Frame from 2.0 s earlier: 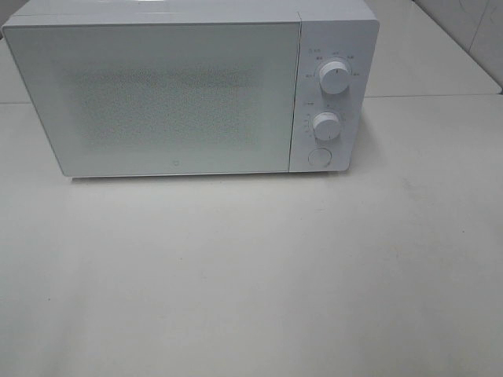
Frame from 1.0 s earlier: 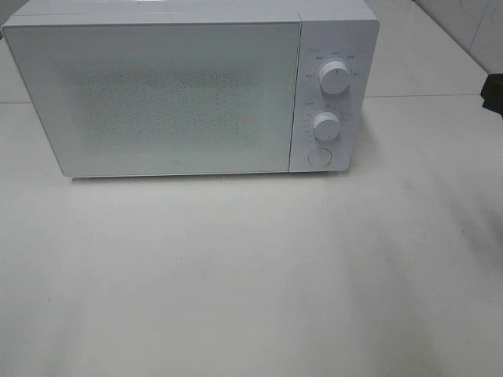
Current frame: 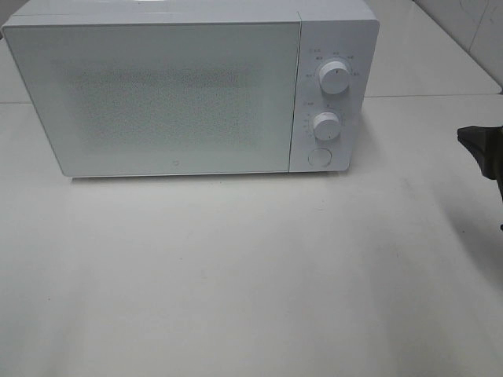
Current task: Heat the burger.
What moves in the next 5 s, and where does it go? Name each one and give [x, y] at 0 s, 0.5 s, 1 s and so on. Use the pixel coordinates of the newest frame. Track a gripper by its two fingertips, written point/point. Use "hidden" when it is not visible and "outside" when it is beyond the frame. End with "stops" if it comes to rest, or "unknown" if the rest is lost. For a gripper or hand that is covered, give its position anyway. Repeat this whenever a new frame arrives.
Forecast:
white microwave door: [163, 101] [163, 101] [163, 101] [163, 101] [163, 101] [163, 101] [163, 101] [163, 102] [160, 114] [126, 155] [105, 168]
right gripper: [459, 130]/[458, 137] [437, 137]/[437, 143] [397, 157]/[398, 163] [348, 160]/[348, 166] [328, 156]/[328, 163] [315, 154]/[315, 160] stops

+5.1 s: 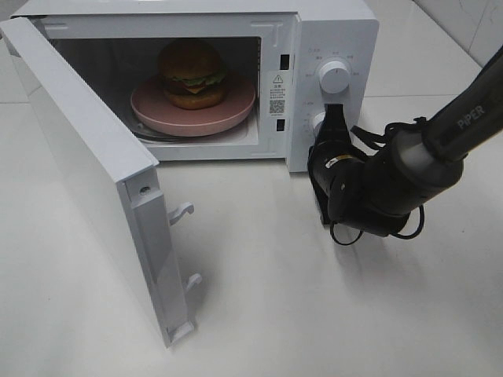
right gripper: [315, 150]/[315, 156] [315, 153]/[315, 159] [318, 179]/[319, 186] [315, 173]/[318, 179] [330, 169]/[334, 176] [344, 164]/[350, 173] [338, 159]/[343, 171] [327, 154]/[330, 168] [310, 147]/[311, 164] [271, 137]/[272, 155] [236, 127]/[236, 148]

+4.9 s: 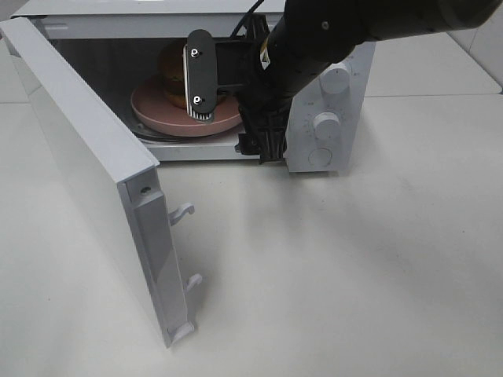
pink plate: [193, 103] [193, 103] [193, 103] [193, 103] [193, 103] [193, 103] [194, 106] [194, 106] [194, 110] [189, 120] [187, 125]
burger: [193, 74] [193, 74] [193, 74] [193, 74] [193, 74] [193, 74] [195, 76] [196, 77] [192, 81] [186, 91] [182, 97]
right gripper: [240, 128]/[240, 148] [219, 125]/[219, 147] [208, 125]/[208, 148] [205, 126]/[204, 150] [201, 128]/[200, 152] [200, 128]/[199, 155] [201, 130]/[200, 142] [201, 130]/[200, 140] [202, 134]/[202, 144] [205, 142]/[205, 152] [211, 146]/[212, 156]

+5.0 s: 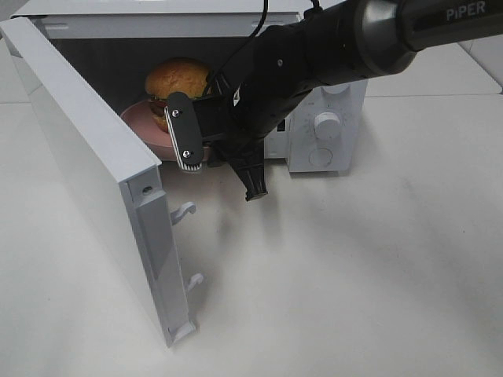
pink plate: [187, 125] [186, 125] [183, 121] [194, 127] [207, 128] [263, 145] [318, 163] [400, 171] [450, 176] hidden hidden
burger: [182, 97] [179, 93] [176, 86] [185, 93] [201, 90] [255, 103] [310, 115] [400, 125] [454, 130] hidden hidden
right gripper: [211, 146]/[212, 156] [217, 143]/[219, 153] [223, 137]/[225, 148] [240, 144]/[241, 154] [258, 144]/[259, 154] [323, 161]/[324, 172] [387, 179]/[389, 191] [460, 189]/[460, 201] [501, 195]/[501, 207] outside outside

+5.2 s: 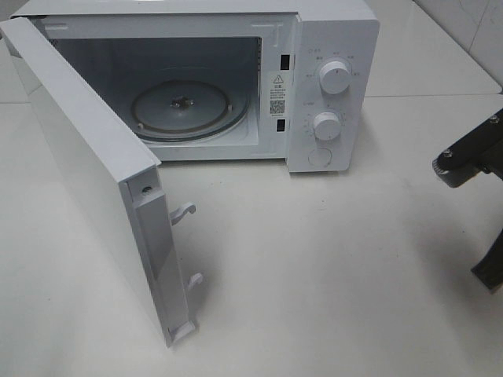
right gripper: outside outside outside [501, 259]/[501, 268] [501, 261]/[497, 271] [501, 264]/[490, 275] [501, 255]/[481, 267] [500, 229]/[468, 240] [501, 220]/[500, 223] outside outside

